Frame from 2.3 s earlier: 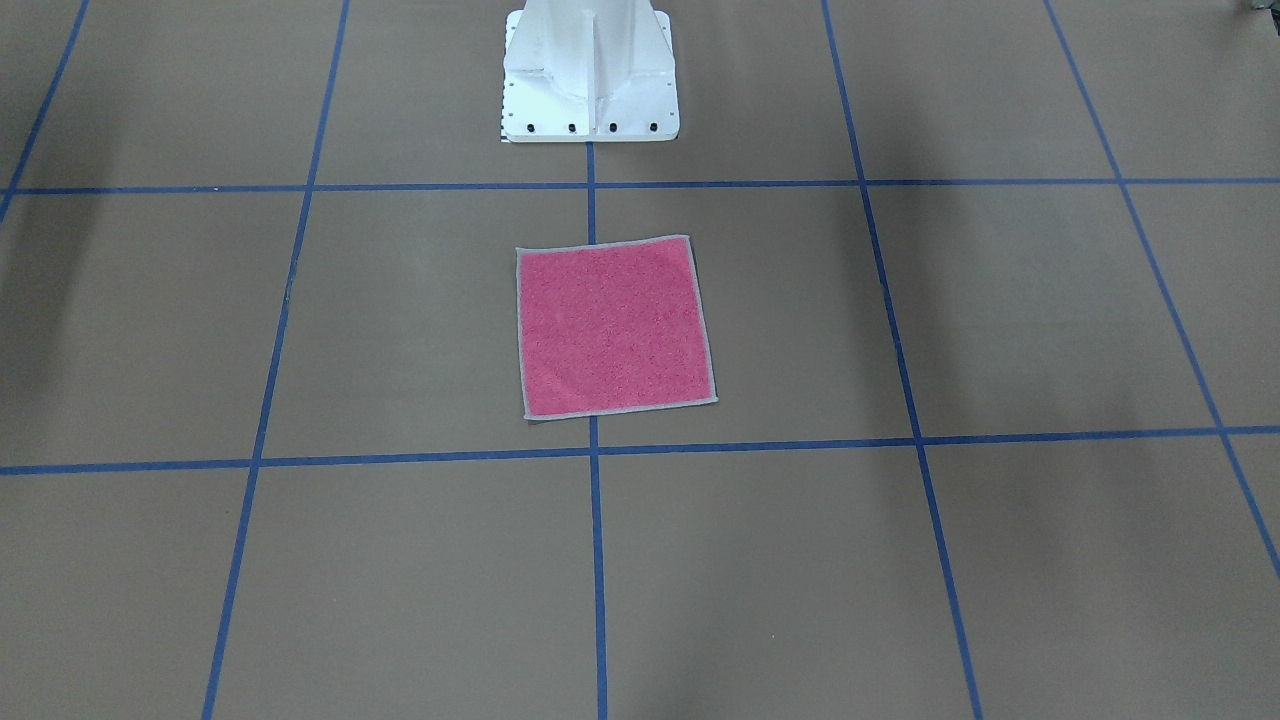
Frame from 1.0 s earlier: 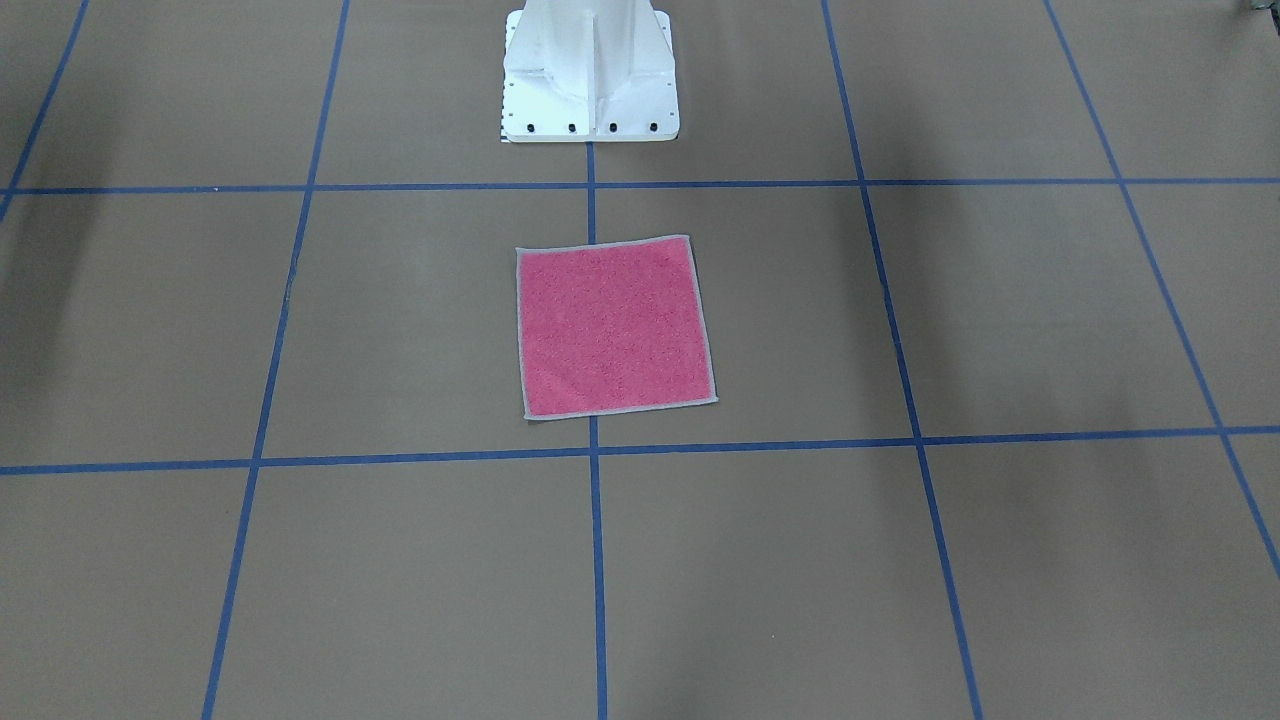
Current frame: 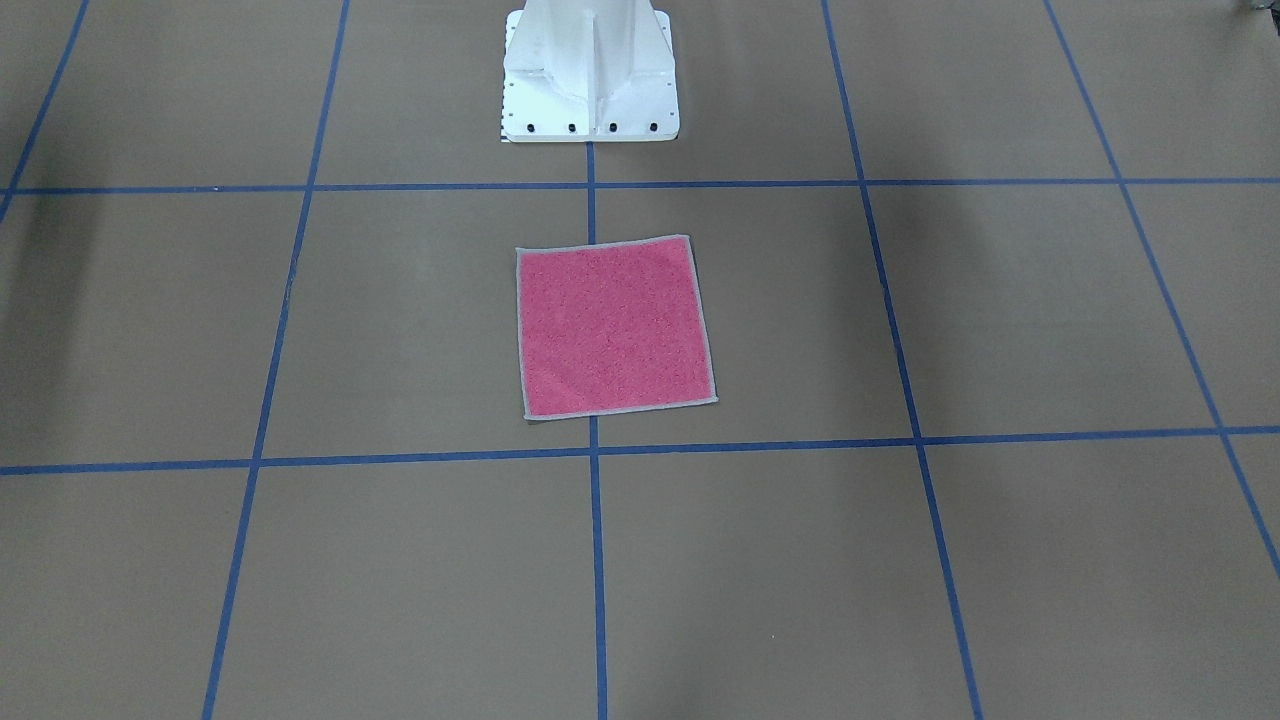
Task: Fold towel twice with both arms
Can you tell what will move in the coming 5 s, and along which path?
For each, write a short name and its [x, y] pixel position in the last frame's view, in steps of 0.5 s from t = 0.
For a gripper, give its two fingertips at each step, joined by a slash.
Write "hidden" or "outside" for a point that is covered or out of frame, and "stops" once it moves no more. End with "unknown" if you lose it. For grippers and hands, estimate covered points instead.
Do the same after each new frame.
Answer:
robot's left gripper: outside outside/[1268, 260] [1183, 296]/[1108, 266] [1038, 272]/[979, 249] [891, 230]/[841, 219] [781, 203]/[736, 196] [714, 189]/[670, 191] [694, 208]/[650, 212] [695, 224]/[652, 231] [692, 235]/[653, 240] [691, 244]/[657, 242]
robot's right gripper: outside outside outside [27, 274]/outside [180, 256]/[139, 256] [288, 241]/[255, 236] [386, 239]/[358, 231] [469, 250]/[441, 239] [484, 252]/[456, 240] stops

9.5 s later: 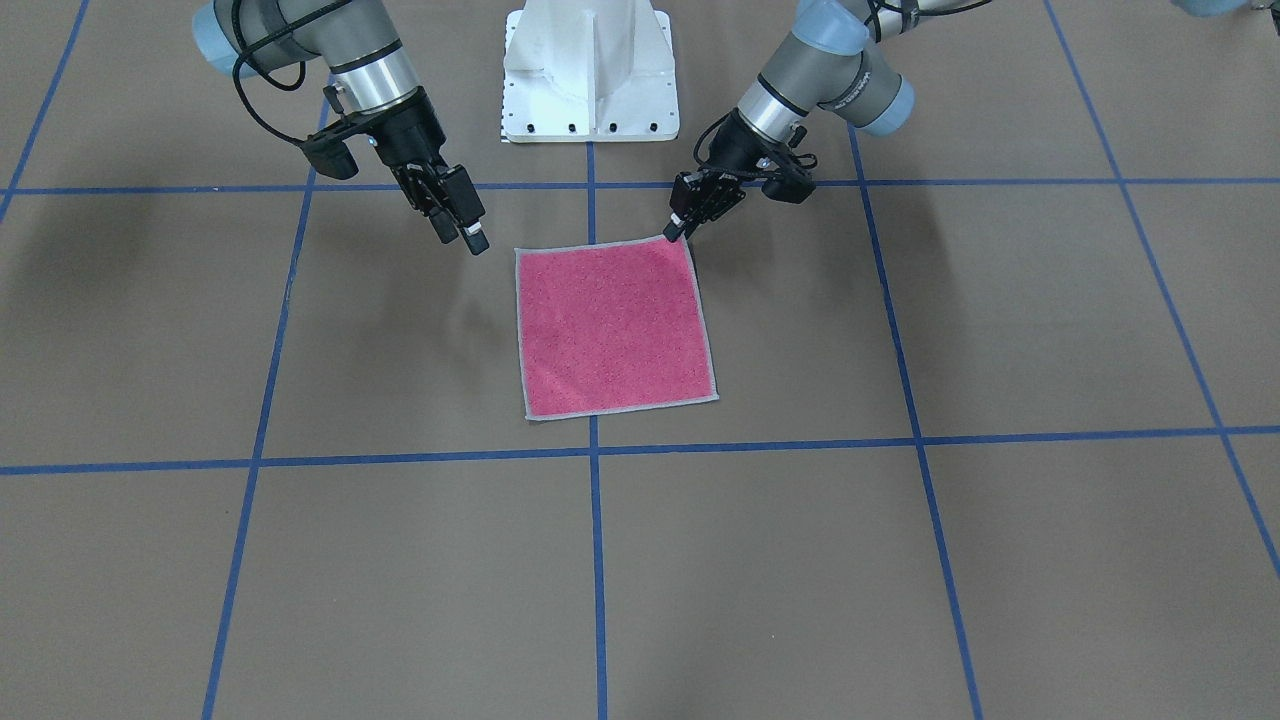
pink and grey towel: [614, 326] [614, 326] [614, 326] [614, 326] [614, 326] [614, 326] [614, 326] [611, 318] [602, 297] [597, 285] [594, 283]
robot's left gripper: [677, 241]/[668, 240] [676, 240]/[670, 240] [672, 239]/[672, 239] [669, 238]/[669, 238] [669, 238]/[669, 238] [671, 239]/[671, 239] [672, 239]/[672, 239] [670, 239]/[670, 239] [663, 222]/[663, 222] [656, 193]/[655, 193] [655, 201]/[655, 201]
robot's right gripper: [482, 254]/[453, 243] [482, 256]/[453, 245] [491, 273]/[462, 260] [520, 271]/[489, 257] [533, 260]/[502, 246] [533, 263]/[510, 253] [527, 262]/[519, 258] [525, 257]/[524, 257] [528, 215]/[528, 215] [524, 191]/[524, 191] [516, 219]/[515, 219]

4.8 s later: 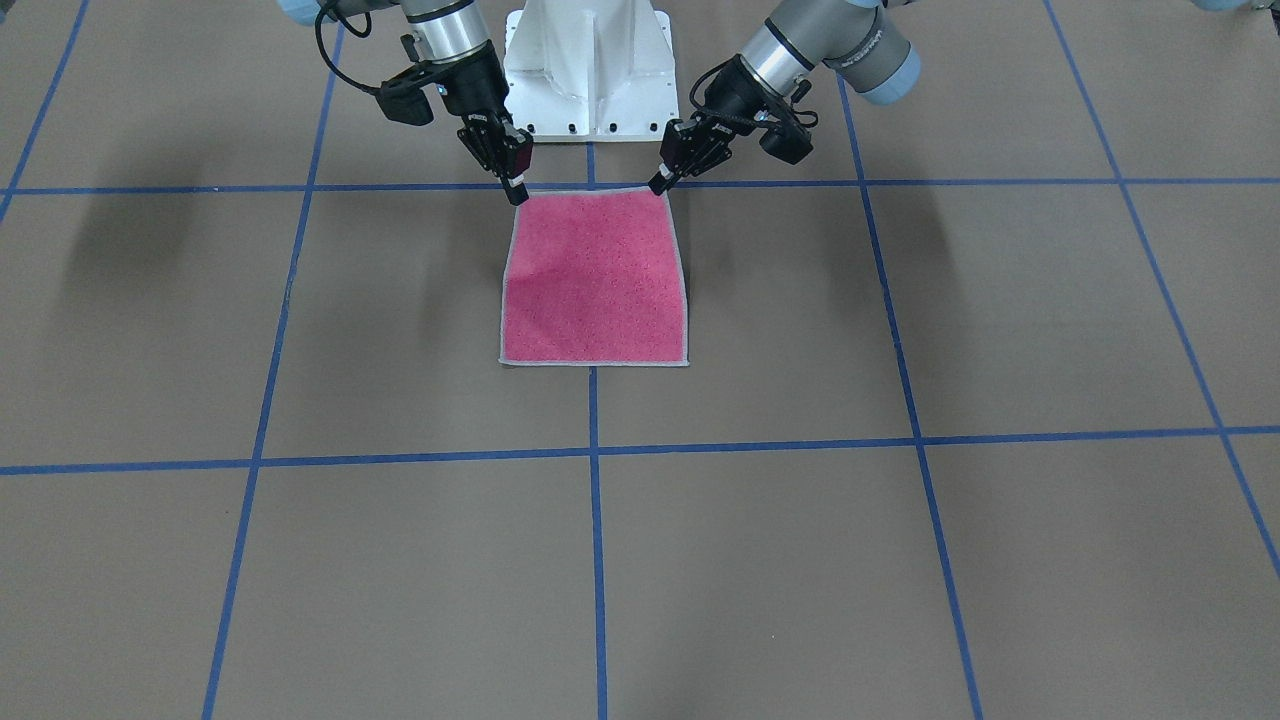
pink and grey towel: [594, 280] [593, 288] [592, 296] [592, 302] [592, 308] [592, 313] [592, 316] stops
robot's left gripper: [654, 194]/[654, 194] [656, 213]/[656, 213] [653, 232]/[652, 232] [663, 248]/[662, 248] [672, 261]/[672, 261] [676, 271]/[675, 271] [668, 285]/[667, 285] [669, 295]/[669, 295] [665, 303]/[665, 304] [671, 312]/[671, 312] [687, 318]/[666, 319]
robot's right gripper: [520, 206]/[520, 206] [504, 240]/[504, 239] [508, 258]/[508, 258] [504, 272]/[504, 272] [496, 283]/[496, 283] [498, 292]/[497, 291] [500, 299]/[500, 299] [510, 313]/[509, 313] [508, 318]/[507, 318] [502, 327]/[502, 327] [516, 336]/[488, 325]

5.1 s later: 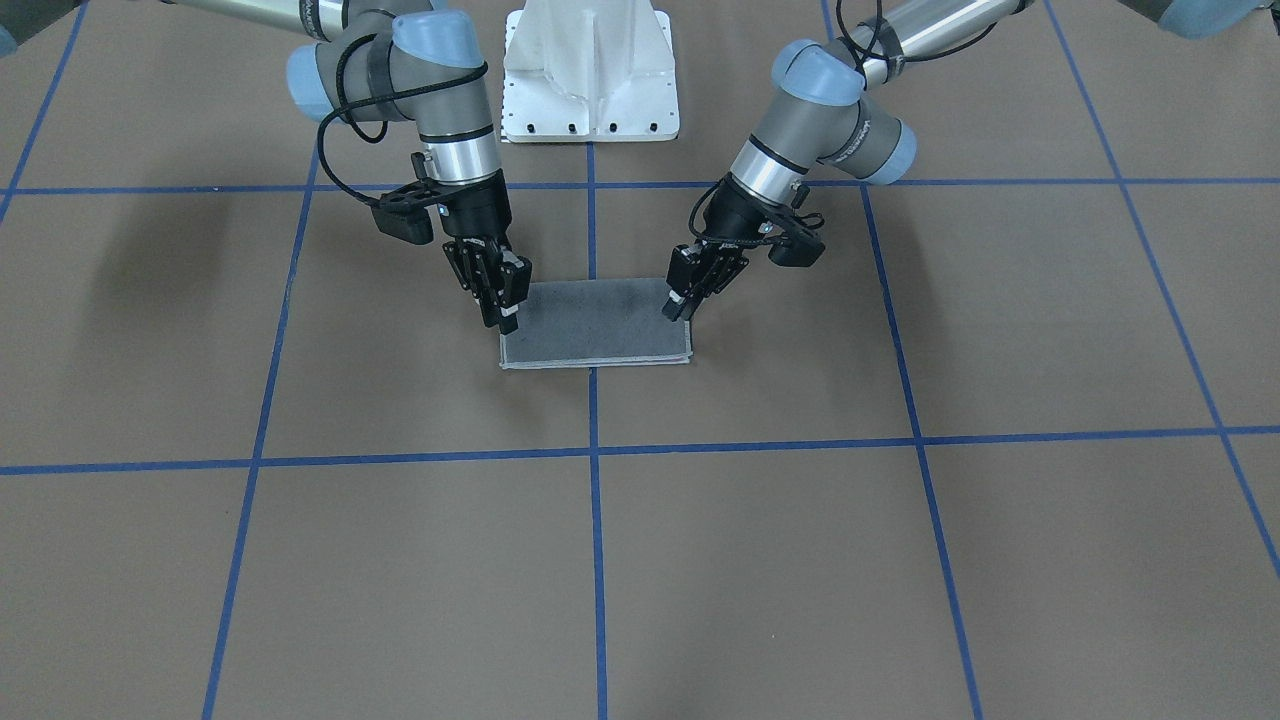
pink and grey towel: [594, 324] [594, 324] [594, 324] [594, 324] [594, 324] [594, 324] [594, 324] [594, 324] [618, 323] [660, 320] [695, 318]
robot's left gripper: [689, 318]/[664, 319] [709, 309]/[664, 306] [720, 300]/[674, 297] [713, 292]/[671, 294] [700, 284]/[661, 287] [693, 284]/[660, 287] [689, 288]/[662, 291] [686, 289]/[665, 292] [680, 290]/[673, 291] [705, 288]/[704, 288] [781, 286]/[780, 286]
robot's right gripper: [519, 336]/[486, 323] [508, 347]/[454, 328] [426, 377]/[357, 363] [290, 400]/[201, 398] [161, 404]/[58, 419] [145, 403]/[40, 419] [142, 403]/[38, 418] [140, 403]/[36, 418] [139, 403]/[34, 418] [132, 403]/[27, 417] [128, 403]/[23, 417]

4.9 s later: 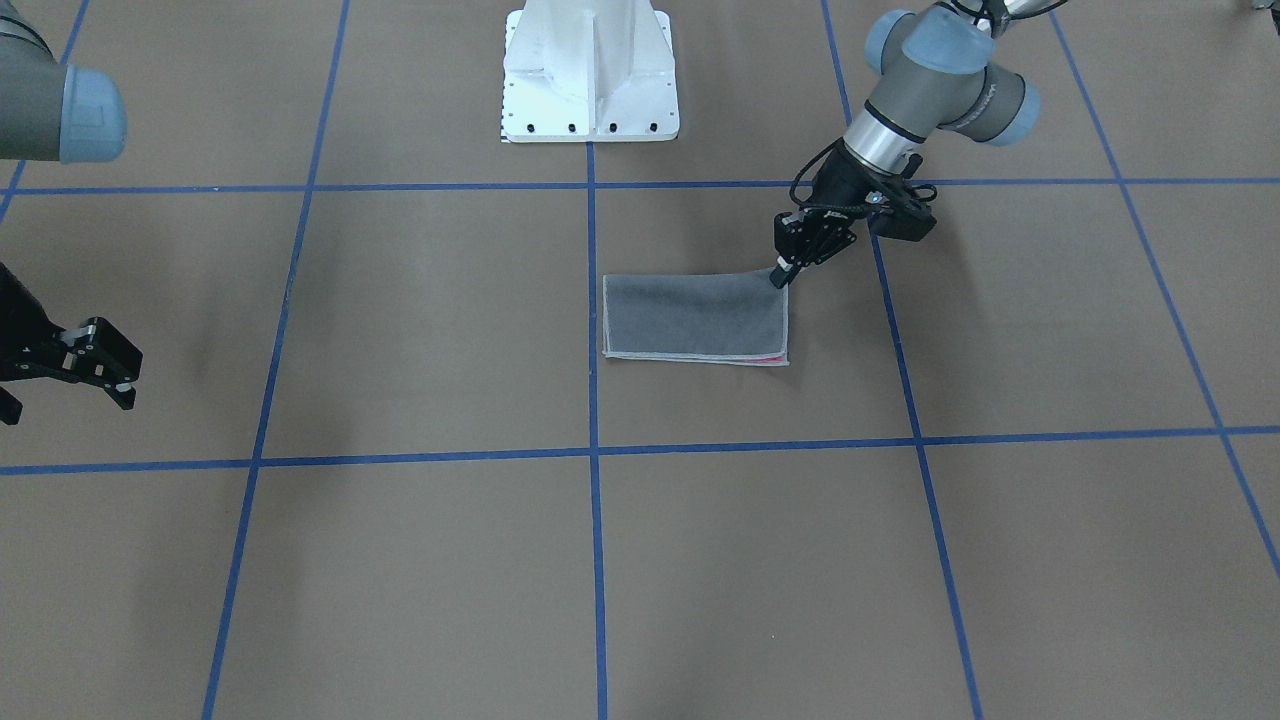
pink and grey towel: [696, 318] [688, 318] [678, 318] [649, 312] [636, 316] [624, 320] stops
robot's left gripper: [776, 285]/[776, 285] [775, 290]/[774, 290] [708, 285]/[707, 284] [648, 270]/[647, 270] [601, 282]/[600, 282] [599, 294]/[574, 291] [638, 288]/[571, 279] [759, 283]/[686, 273] [964, 300]/[883, 284] [1201, 290]/[1113, 270] outside/[1230, 248]
robot's right gripper: [129, 403]/[23, 417] [122, 404]/[16, 417] [119, 403]/[14, 416] [116, 404]/[10, 417] [115, 404]/[9, 417] [115, 405]/[9, 417] [68, 416]/outside outside outside outside outside

